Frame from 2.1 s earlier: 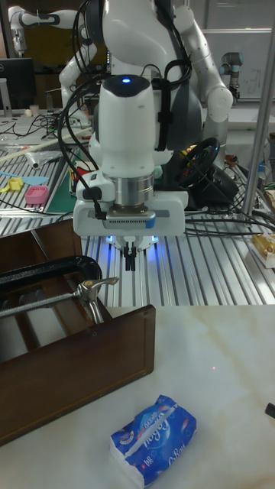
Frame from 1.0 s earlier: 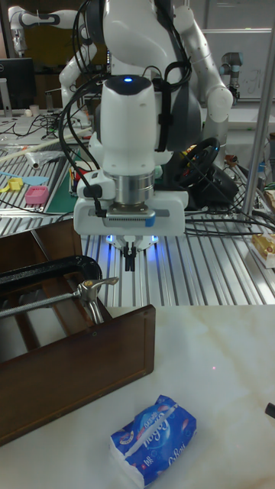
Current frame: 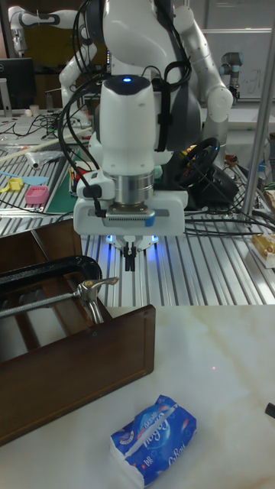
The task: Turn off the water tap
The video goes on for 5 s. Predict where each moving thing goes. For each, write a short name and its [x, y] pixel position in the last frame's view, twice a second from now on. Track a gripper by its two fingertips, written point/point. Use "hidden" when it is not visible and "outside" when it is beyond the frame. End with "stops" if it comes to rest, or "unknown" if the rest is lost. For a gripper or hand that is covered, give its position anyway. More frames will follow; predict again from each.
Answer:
robot gripper: [127, 270]/[132, 271] [127, 270]/[132, 271] [127, 270]/[132, 271] [127, 269]/[132, 270] [124, 271]/[129, 271] [112, 279]/[118, 280] [112, 280]/[117, 281] [111, 282]/[116, 282] [113, 283]/[118, 283] [114, 285]/[119, 285] [113, 287]/[119, 287]

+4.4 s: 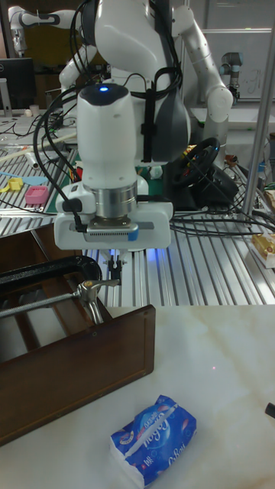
silver water tap handle: [96, 288] [96, 289] [96, 289] [96, 290] [95, 290] [95, 291] [95, 291] [94, 291] [94, 292] stops
robot gripper: [114, 284]/[119, 284] [114, 286]/[119, 286] [113, 288]/[119, 288] [113, 290]/[119, 290] [113, 292]/[119, 292] [117, 293]/[123, 293] [119, 293]/[124, 293] [116, 295]/[122, 295] [114, 297]/[120, 297] [112, 298]/[118, 298] [109, 299]/[115, 299]

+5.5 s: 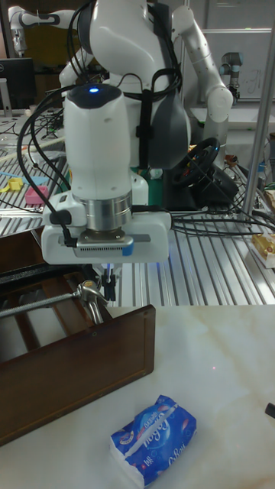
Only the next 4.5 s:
robot gripper: [107, 300]/[113, 300] [105, 301]/[111, 301] [104, 302]/[109, 302] [102, 303]/[107, 304] [104, 298]/[110, 299] [110, 290]/[115, 291] [115, 282]/[121, 283] [120, 270]/[126, 271] [127, 248]/[132, 249] [131, 235]/[136, 236]

